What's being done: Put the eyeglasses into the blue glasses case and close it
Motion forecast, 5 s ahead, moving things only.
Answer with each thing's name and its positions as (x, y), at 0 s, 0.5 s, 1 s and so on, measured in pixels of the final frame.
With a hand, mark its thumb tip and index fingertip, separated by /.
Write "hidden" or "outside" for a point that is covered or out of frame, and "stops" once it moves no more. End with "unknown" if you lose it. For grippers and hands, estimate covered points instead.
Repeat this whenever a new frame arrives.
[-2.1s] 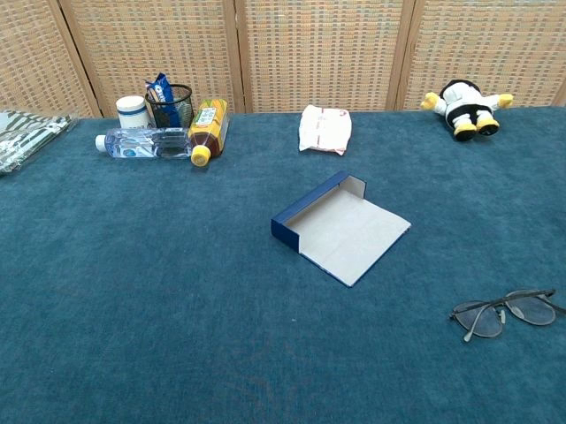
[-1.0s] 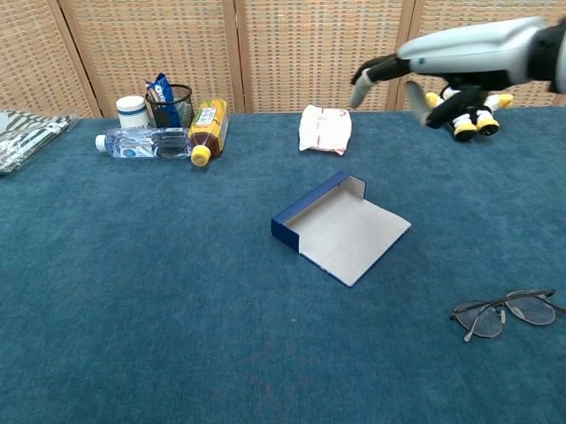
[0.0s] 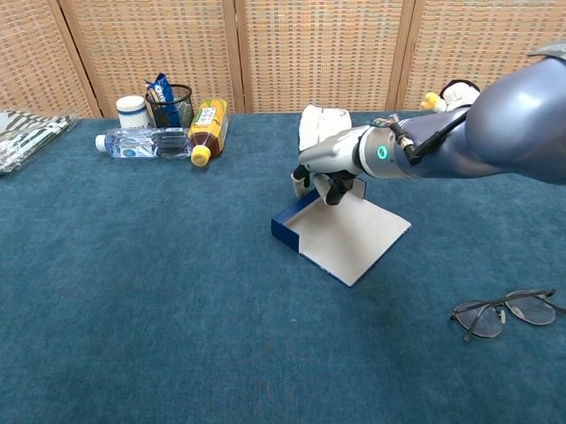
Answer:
blue glasses case: (340, 228) (364, 237) (374, 240) stops
thin-framed eyeglasses: (506, 313) (506, 313) (506, 313) (506, 313) (506, 313) (506, 313) (506, 313) (509, 315) (510, 316) (492, 299) (440, 257)
five-fingered robot hand: (317, 178)/(299, 195) (381, 166)/(377, 189) (417, 162)/(397, 153) (492, 200)/(450, 160) (539, 251)/(502, 216) (535, 291)/(511, 270) (520, 310)/(499, 291) (512, 314)/(500, 301) (509, 313)/(506, 304) (488, 294)/(490, 287) (435, 251)/(438, 245)

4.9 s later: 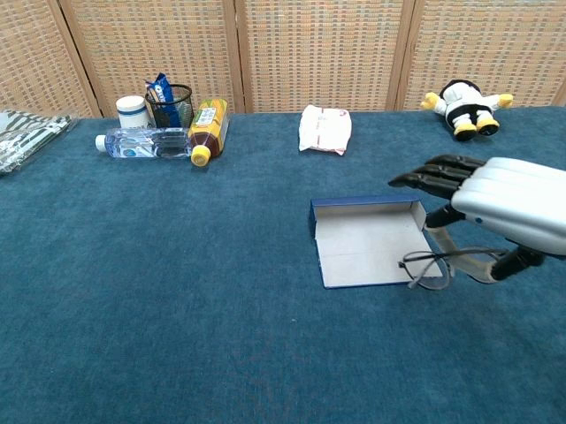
thin-framed eyeglasses: (455, 266) (378, 223) (378, 218) (378, 226) stops
five-fingered robot hand: (449, 259)/(453, 254) (376, 217)/(378, 210) (371, 214)/(375, 207) (380, 211)/(371, 202) (385, 216)/(368, 198) (394, 236)/(371, 201) (413, 276)/(388, 238) (398, 284)/(378, 251) stops

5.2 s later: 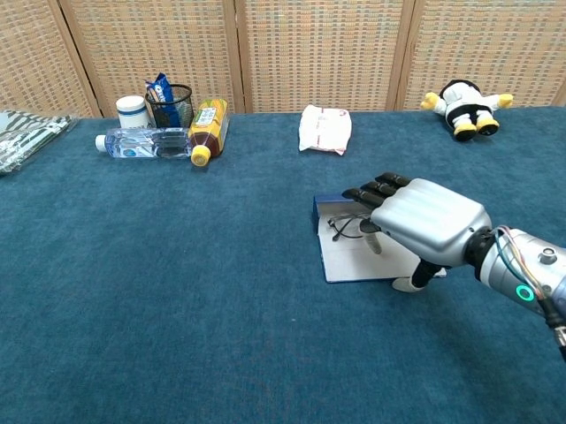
blue glasses case: (377, 237) (373, 222) (371, 215) (374, 218) (378, 223) (415, 253) (428, 276) (420, 272) stops
thin-framed eyeglasses: (377, 225) (373, 219) (371, 216) (374, 219) (378, 224) (407, 253) (419, 274) hidden hidden hidden hidden
five-fingered robot hand: (394, 284)/(378, 253) (387, 259)/(378, 244) (382, 247)/(377, 241) (387, 245)/(382, 239) (396, 239)/(392, 233) (439, 250)/(434, 242) (450, 270)/(444, 262) (427, 252)/(421, 241) (421, 248)/(416, 238) (422, 237)/(356, 175) (488, 298)/(391, 222)

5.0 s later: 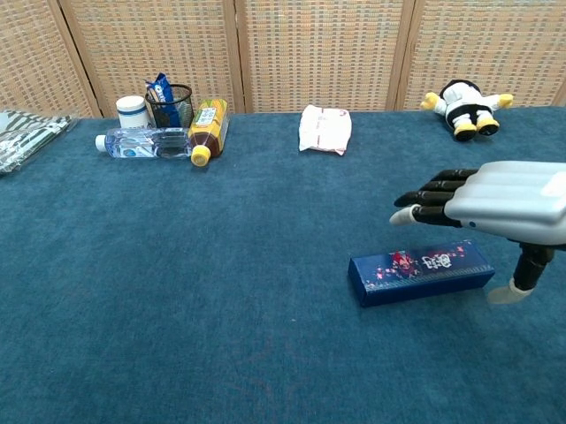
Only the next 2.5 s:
blue glasses case: (420, 273) (420, 273) (425, 276) (430, 279) stops
five-fingered robot hand: (488, 298)/(391, 222) (453, 312)/(369, 241) (440, 305)/(381, 248) (435, 298)/(389, 245) (465, 257)/(395, 178) (564, 102)/(540, 44)

